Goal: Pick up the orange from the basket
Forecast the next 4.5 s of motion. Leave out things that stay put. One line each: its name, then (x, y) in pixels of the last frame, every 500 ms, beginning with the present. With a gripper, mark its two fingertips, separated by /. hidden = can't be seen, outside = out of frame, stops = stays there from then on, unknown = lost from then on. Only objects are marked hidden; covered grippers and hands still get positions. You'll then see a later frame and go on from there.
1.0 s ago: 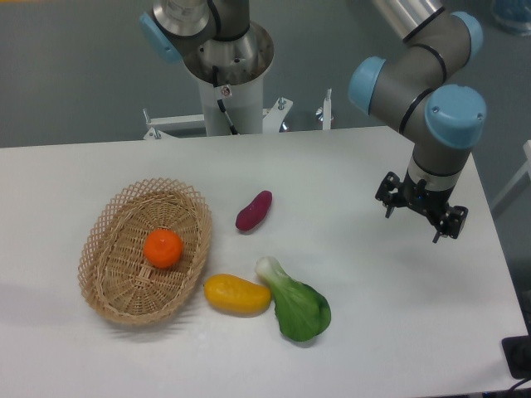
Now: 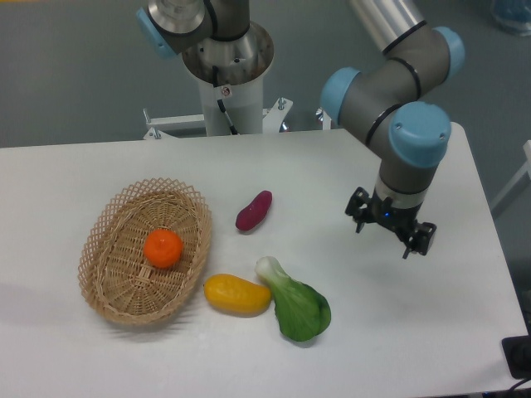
orange: (163, 248) (163, 248) (163, 248) (163, 248) (163, 248) (164, 245) (199, 249) (233, 253) (299, 245) (351, 235)
gripper: (410, 251)/(366, 228) (350, 275)/(308, 250) (277, 283)/(242, 252) (202, 269)/(177, 233) (165, 262)/(146, 225) (163, 265)/(149, 238) (164, 258)/(154, 244) (223, 265)/(208, 254) (313, 257)/(295, 249) (364, 244)/(344, 236)

